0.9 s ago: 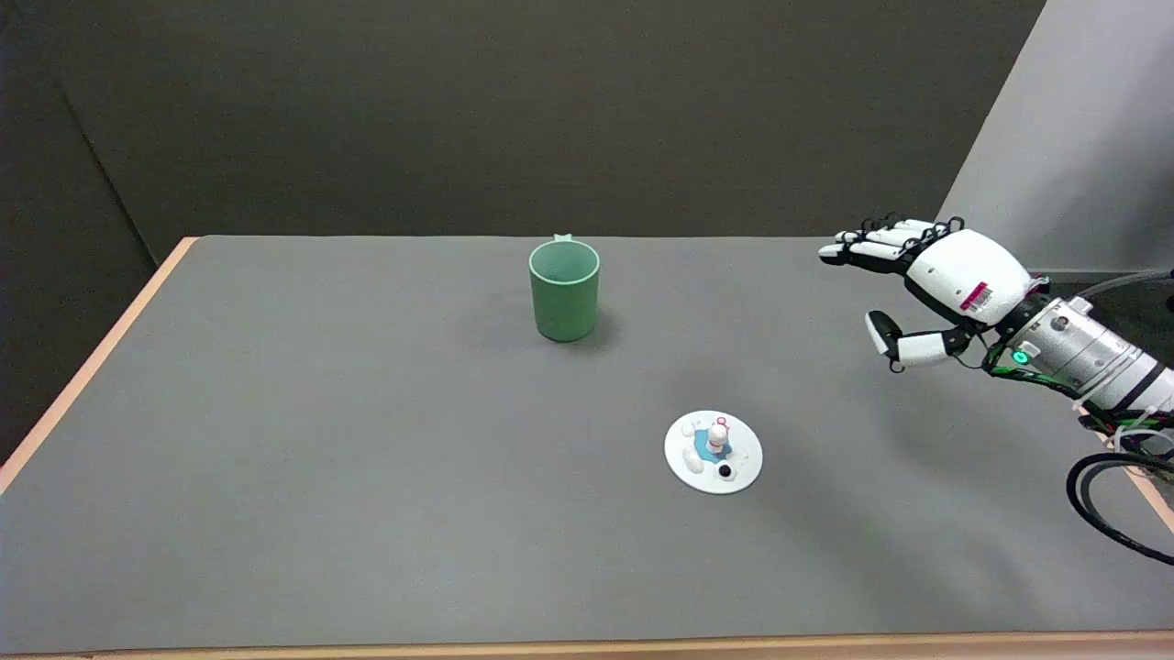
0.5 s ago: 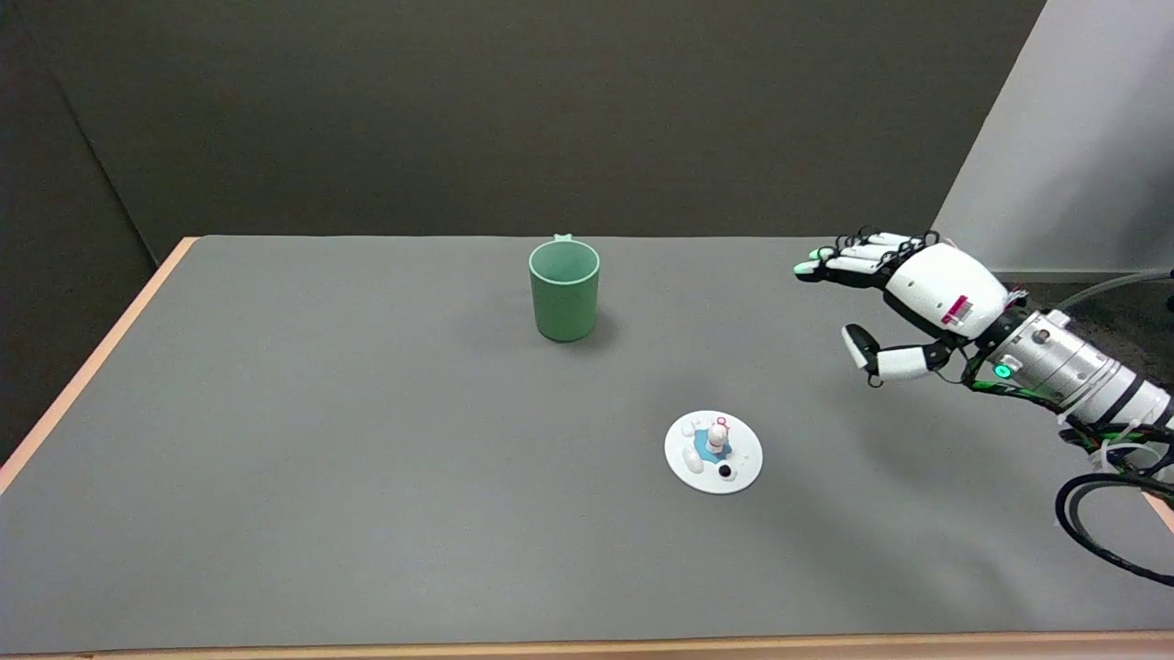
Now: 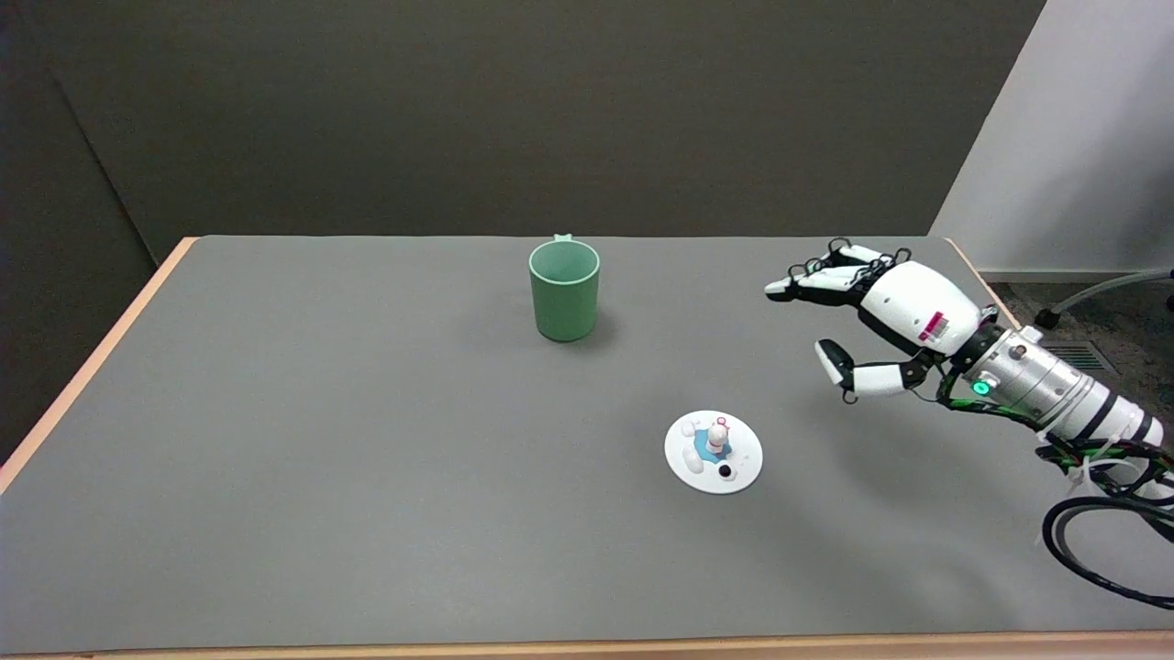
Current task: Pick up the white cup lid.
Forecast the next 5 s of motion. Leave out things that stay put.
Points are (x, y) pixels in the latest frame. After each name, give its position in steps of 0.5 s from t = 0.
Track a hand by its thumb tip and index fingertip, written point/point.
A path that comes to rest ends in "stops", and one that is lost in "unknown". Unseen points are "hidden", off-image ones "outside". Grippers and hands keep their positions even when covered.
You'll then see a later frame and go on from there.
white cup lid: (714, 451) (714, 451) (714, 451) (714, 451) (714, 451) (714, 451) (714, 451) (726, 456) (729, 455) (730, 453) (727, 431)
robot hand: (818, 343)/(765, 292) (788, 360)/(737, 311) (764, 382)/(711, 334) (747, 408)/(694, 360) (739, 426)/(688, 381) (735, 441)/(686, 399) (732, 455)/(684, 416) (726, 458)/(712, 448) (724, 457)/(717, 453) (723, 455)/(717, 451) (720, 434)/(714, 432)

